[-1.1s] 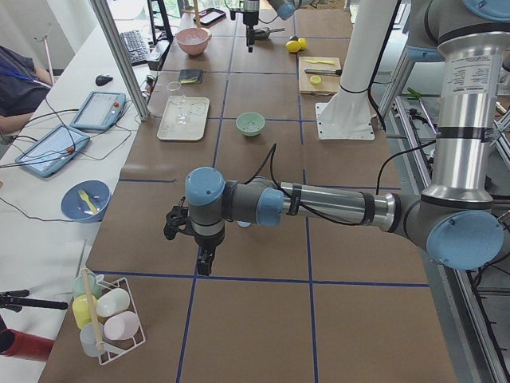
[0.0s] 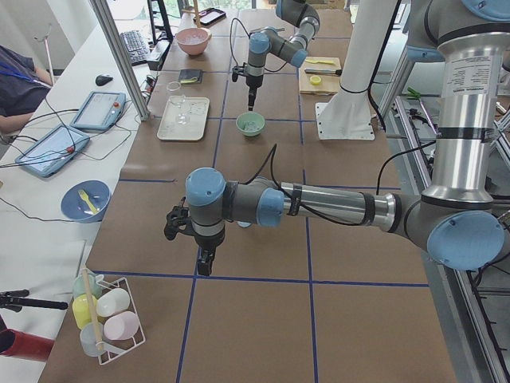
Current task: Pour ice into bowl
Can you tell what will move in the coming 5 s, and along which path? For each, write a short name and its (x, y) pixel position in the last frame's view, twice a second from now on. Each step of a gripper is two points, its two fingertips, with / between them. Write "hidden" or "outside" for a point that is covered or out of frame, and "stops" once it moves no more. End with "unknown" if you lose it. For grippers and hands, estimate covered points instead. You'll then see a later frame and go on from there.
green bowl: (250, 124) (250, 124) (250, 124) (250, 123) (249, 114) (246, 93) (242, 71) (248, 61) (253, 52) stops
robot's left gripper: (208, 271)/(216, 244) (209, 273)/(217, 245) (209, 273)/(217, 245) (209, 272)/(217, 245) (209, 272)/(217, 244) (208, 272)/(217, 244) (211, 273)/(220, 245) (216, 272)/(226, 244) stops
robot's right gripper: (250, 111)/(252, 101) (249, 116)/(250, 106) (250, 118)/(251, 111) (250, 115)/(251, 114) (249, 113)/(249, 112) (246, 92)/(246, 92) (242, 65)/(242, 65) (243, 43)/(243, 43) (254, 40)/(253, 39) (254, 44)/(254, 44) (254, 47)/(254, 46)

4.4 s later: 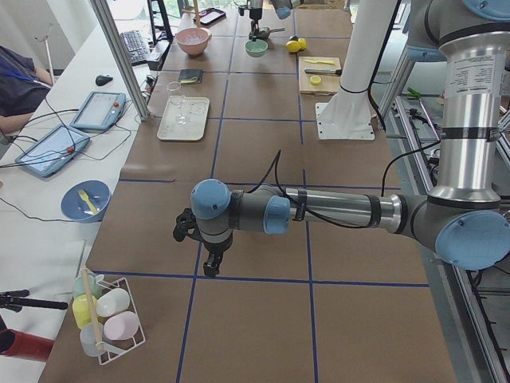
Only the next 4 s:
robot's left gripper: (216, 271)/(227, 244) (215, 271)/(226, 244) (215, 271)/(226, 244) (215, 271)/(226, 244) (215, 271)/(226, 244) (215, 271)/(226, 244) (218, 278)/(228, 250) stops
robot's right gripper: (254, 43)/(254, 43) (254, 46)/(254, 46) (254, 47)/(252, 44) (253, 37)/(250, 31) (253, 19)/(251, 12) (256, 10)/(254, 2) (261, 10)/(260, 3) (264, 12)/(263, 6) (264, 13)/(264, 6)

